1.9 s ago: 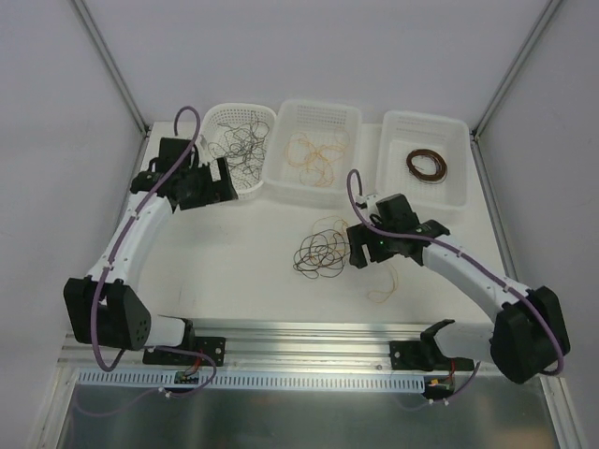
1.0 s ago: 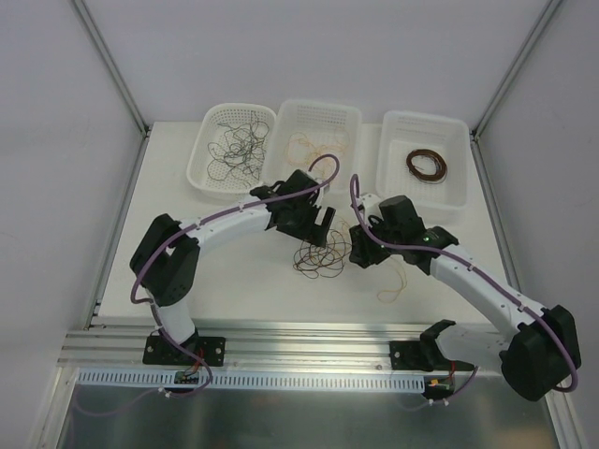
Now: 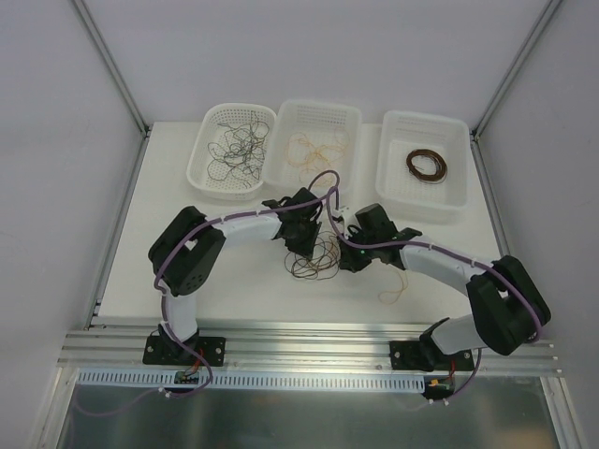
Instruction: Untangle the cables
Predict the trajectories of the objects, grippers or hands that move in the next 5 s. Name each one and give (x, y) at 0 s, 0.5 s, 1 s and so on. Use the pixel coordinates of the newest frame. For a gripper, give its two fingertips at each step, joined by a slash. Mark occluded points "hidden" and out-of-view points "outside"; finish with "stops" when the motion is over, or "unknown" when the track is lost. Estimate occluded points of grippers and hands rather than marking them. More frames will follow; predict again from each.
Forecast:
orange cable: (377, 268) (373, 244) (404, 207) (357, 152) (323, 133) (318, 159) stops
orange cable: (323, 247) (287, 248) (270, 250) (270, 250) (270, 250) (270, 250) (270, 250) (270, 249) (279, 215) (293, 220) (305, 224)
dark brown cable: (314, 256) (276, 262) (261, 268) (261, 268) (261, 268) (261, 268) (261, 268) (262, 268) (276, 239) (293, 252) (309, 258)
dark brown cable: (313, 258) (276, 264) (261, 270) (261, 270) (261, 270) (261, 270) (261, 270) (261, 270) (276, 241) (293, 254) (310, 259)
dark brown cable: (311, 259) (274, 265) (260, 271) (260, 271) (260, 271) (260, 271) (260, 271) (260, 271) (274, 242) (292, 254) (309, 259)
robot's left gripper: (309, 257)/(312, 258) (268, 262)/(272, 263) (245, 272)/(258, 272) (232, 230)/(265, 234) (211, 236)/(246, 242) (205, 235)/(241, 241) (194, 231)/(231, 236) (195, 232)/(232, 236) (207, 237)/(242, 243) (248, 256)/(275, 257) (291, 256)/(307, 264)
robot's right gripper: (340, 266)/(340, 266) (362, 225)/(362, 225) (389, 152)/(389, 152) (324, 123)/(324, 123) (297, 104)/(310, 96) (282, 174)/(300, 160) (268, 231)/(282, 217) (280, 242)/(281, 242) (290, 201)/(290, 201) (306, 201)/(306, 201) (315, 214)/(315, 214)

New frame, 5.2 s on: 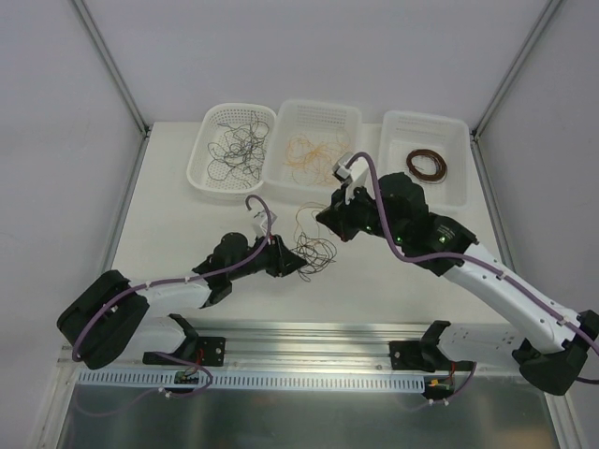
orange cable: (309, 224) (348, 221) (381, 221) (382, 222) (361, 226) (349, 227) (348, 229) (379, 220) (385, 217) (351, 175) (326, 161)
dark brown cable: (314, 254) (308, 241) (313, 245) (317, 255) (318, 260) (319, 262) (319, 263) (292, 239) (262, 250) (259, 254) (259, 255)
dark brown cable: (315, 256) (318, 247) (291, 249) (285, 261) (306, 264) (313, 265) (315, 266) (281, 256) (251, 256) (251, 263) (252, 265)
dark brown cable: (314, 256) (319, 249) (296, 249) (289, 265) (301, 267) (306, 267) (309, 267) (279, 261) (248, 258) (248, 265) (249, 267)
robot's left gripper: (302, 258)/(306, 260) (276, 244)/(277, 244) (213, 253)/(213, 252) (193, 244)/(200, 239) (255, 238)/(279, 240) (313, 251)/(328, 270) (331, 254)/(332, 255) (266, 234)/(266, 234) (223, 255)/(224, 254) (236, 259)/(262, 254) (222, 237)/(253, 240)
robot's right gripper: (317, 216)/(317, 216) (368, 216)/(368, 216) (408, 214)/(408, 214) (412, 214)/(412, 214) (376, 216)/(376, 216) (361, 217)/(361, 217) (361, 218)/(361, 218) (409, 217)/(409, 217) (416, 211)/(416, 211) (380, 170)/(380, 170) (333, 124)/(340, 123)

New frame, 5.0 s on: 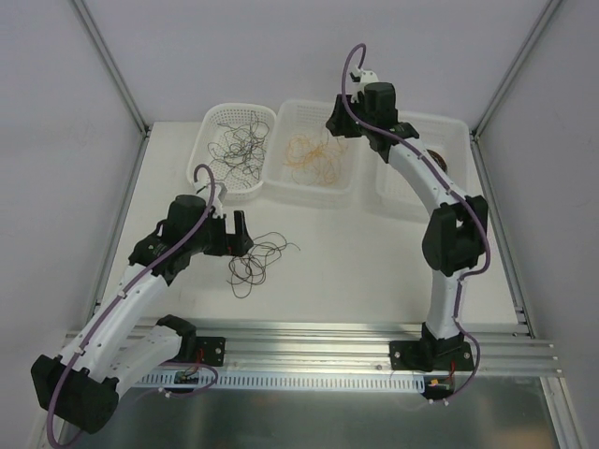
dark brown cable: (259, 255) (259, 255) (259, 255) (259, 255) (265, 245) (273, 230) (290, 214) (321, 194) (334, 189) (351, 193) (344, 194)
dark brown cable: (252, 265) (252, 265) (252, 265) (252, 265) (252, 265) (252, 265) (261, 263) (281, 259) (298, 257) (302, 260) (322, 246)
dark brown cable: (249, 267) (249, 267) (249, 267) (249, 267) (249, 267) (250, 267) (258, 265) (279, 260) (295, 259) (299, 264) (321, 249)
robot's left gripper: (221, 239)/(252, 242) (210, 241)/(242, 242) (208, 241)/(241, 242) (207, 241)/(240, 242) (208, 242)/(240, 243) (211, 245)/(243, 246) (218, 250)/(249, 251) (235, 258)/(262, 255) (279, 251)/(304, 255) (318, 251)/(322, 253) (323, 180)/(323, 181)
robot's right gripper: (328, 125)/(341, 124) (307, 166)/(329, 159) (288, 225)/(303, 213) (278, 235)/(288, 227) (274, 232)/(276, 231) (291, 223)/(291, 223) (314, 188)/(314, 188) (359, 151)/(359, 151) (371, 156)/(371, 156) (393, 162)/(393, 162) (400, 205)/(400, 205)

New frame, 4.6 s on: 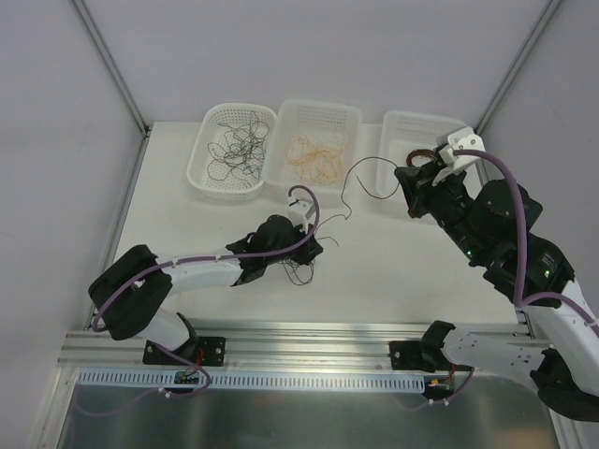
dark brown cable: (355, 194) (341, 194) (331, 206) (331, 188) (331, 205) (348, 218) (356, 226) (362, 218) (370, 201) (397, 155) (420, 125)
dark brown cable: (302, 261) (327, 242) (298, 257) stops
dark brown cable: (299, 265) (327, 244) (295, 256) stops
robot's left gripper: (322, 247)/(323, 248) (316, 172)/(317, 172) (310, 178)/(311, 178) (314, 144)/(315, 145) (340, 185)/(340, 185) (363, 206)/(364, 206) (374, 214)/(374, 214) (359, 207)/(369, 209) (276, 190)/(303, 192) (238, 225)/(269, 230) (226, 223)/(258, 230)
robot's right gripper: (398, 168)/(398, 168) (395, 214)/(395, 214) (379, 221)/(379, 221) (376, 226)/(376, 226) (370, 228)/(385, 223) (356, 238)/(385, 227) (345, 232)/(366, 220) (359, 228)/(359, 228) (393, 178)/(393, 178) (430, 87)/(430, 87) (448, 91)/(448, 91)

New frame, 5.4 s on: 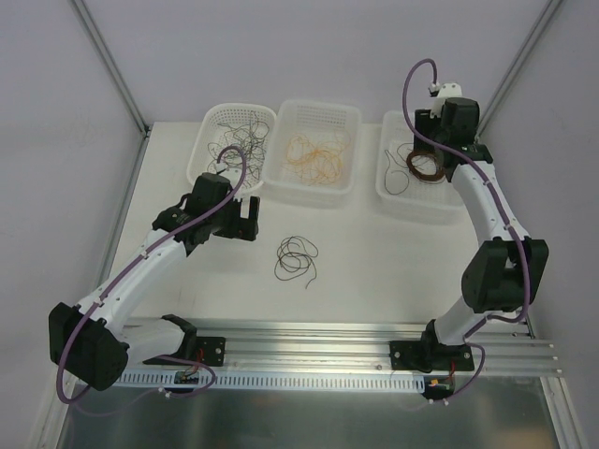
dark brown cable: (296, 259) (296, 259) (296, 259) (296, 251) (298, 219) (317, 227) (316, 221) (324, 236) (344, 227) (381, 203) (419, 174)
dark brown cable: (295, 256) (295, 256) (295, 256) (295, 252) (295, 236) (318, 253) (317, 237) (321, 251) (318, 251) (303, 247) (295, 240)
robot's left gripper: (225, 223)/(257, 229) (225, 223)/(257, 229) (225, 224)/(257, 230) (225, 224)/(258, 230) (230, 226)/(261, 233) (257, 243)/(282, 247) (290, 230)/(312, 238) (313, 220)/(333, 223) (304, 243)/(319, 241) (257, 242)/(274, 236) (228, 223)/(260, 216)
robot's right gripper: (418, 137)/(439, 135) (348, 199)/(366, 191) (304, 240)/(312, 236) (299, 239)/(299, 239) (309, 195)/(309, 195) (321, 196)/(321, 196) (322, 200)/(322, 200) (323, 203)/(323, 203) (347, 195)/(347, 195) (406, 168)/(406, 168) (439, 132)/(439, 132)

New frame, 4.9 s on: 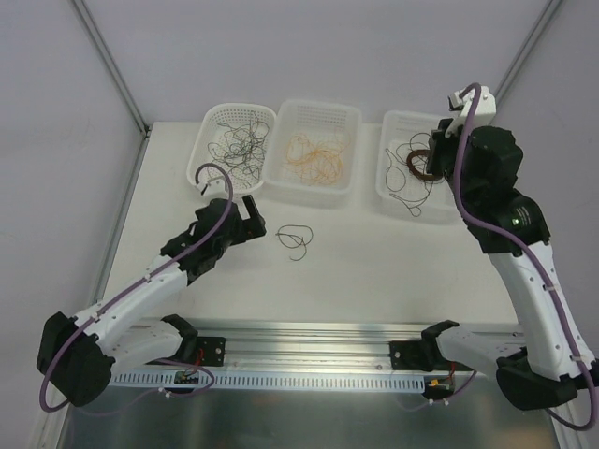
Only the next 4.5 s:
dark brown cable: (416, 183) (429, 147) (420, 167) (414, 179) stops
dark brown cable: (295, 240) (295, 240) (295, 240) (295, 240) (295, 238) (296, 214) (388, 146) (410, 172) (415, 181) (415, 181)
robot's left gripper: (232, 228)/(263, 220) (217, 219)/(251, 220) (205, 229)/(239, 229) (200, 228)/(235, 229) (197, 228)/(231, 228) (196, 228)/(231, 227) (196, 228)/(231, 227) (195, 228)/(230, 227) (194, 228)/(229, 227) (177, 228)/(214, 226)
robot's right gripper: (433, 138)/(433, 138) (440, 118)/(447, 118) (387, 169)/(412, 169) (306, 224)/(326, 212) (294, 247)/(297, 245) (301, 217)/(301, 217) (393, 138)/(393, 138) (411, 154)/(437, 155) (416, 160)/(449, 165) (454, 206)/(496, 214)

